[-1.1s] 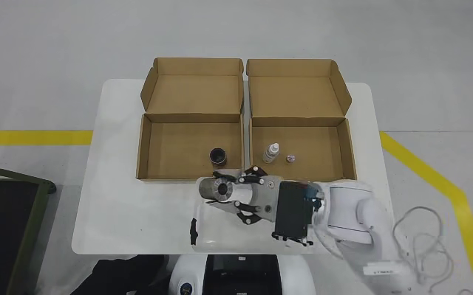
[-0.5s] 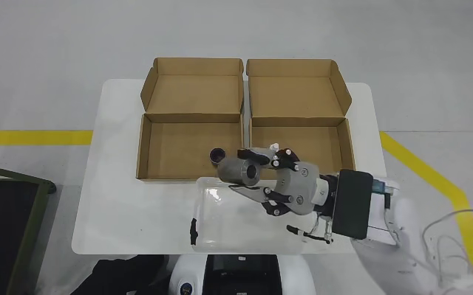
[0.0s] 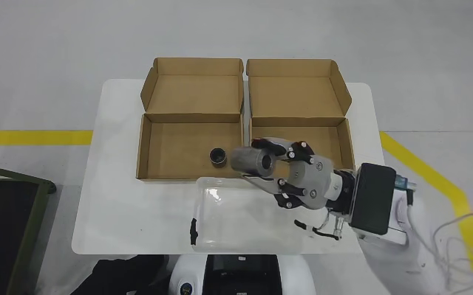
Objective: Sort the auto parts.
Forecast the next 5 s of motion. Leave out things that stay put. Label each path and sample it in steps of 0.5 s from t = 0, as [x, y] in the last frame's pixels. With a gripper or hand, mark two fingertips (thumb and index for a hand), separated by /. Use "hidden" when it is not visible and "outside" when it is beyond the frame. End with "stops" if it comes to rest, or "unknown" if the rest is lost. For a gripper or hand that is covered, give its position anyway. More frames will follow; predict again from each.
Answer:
silver metal cylinder bushing: [252, 162] [225, 169] [204, 176] [194, 172] [189, 168] hidden hidden hidden hidden hidden hidden
clear plastic tray: [248, 215] [248, 215] [248, 215] [248, 215] [248, 215] [248, 215] [248, 215] [261, 236] [264, 243] stops
human hand: outside outside outside outside [66, 291]/[35, 292] [76, 277]/[41, 282] [82, 272]/[52, 276] [82, 271]/[50, 276] [84, 268]/[53, 273] [81, 269]/[51, 275] [67, 277]/[34, 283]
robot's right gripper: [246, 174]/[254, 145] [216, 180]/[222, 156] [194, 185]/[199, 166] [187, 180]/[191, 164] [182, 174]/[185, 159] [182, 171]/[185, 157] [184, 169]/[187, 156] [184, 164]/[188, 151] [185, 165]/[188, 152] [184, 169]/[188, 150] [177, 172]/[184, 139]

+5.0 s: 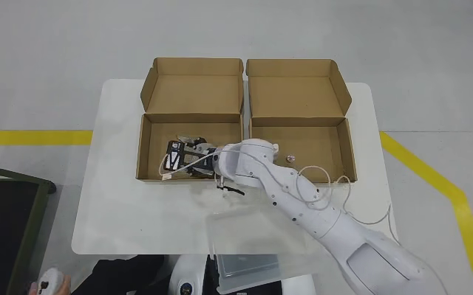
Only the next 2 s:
robot's right gripper: [177, 172]/[184, 139] [174, 185]/[186, 138] [211, 181]/[235, 128] [270, 170]/[305, 127] [312, 177]/[355, 145]

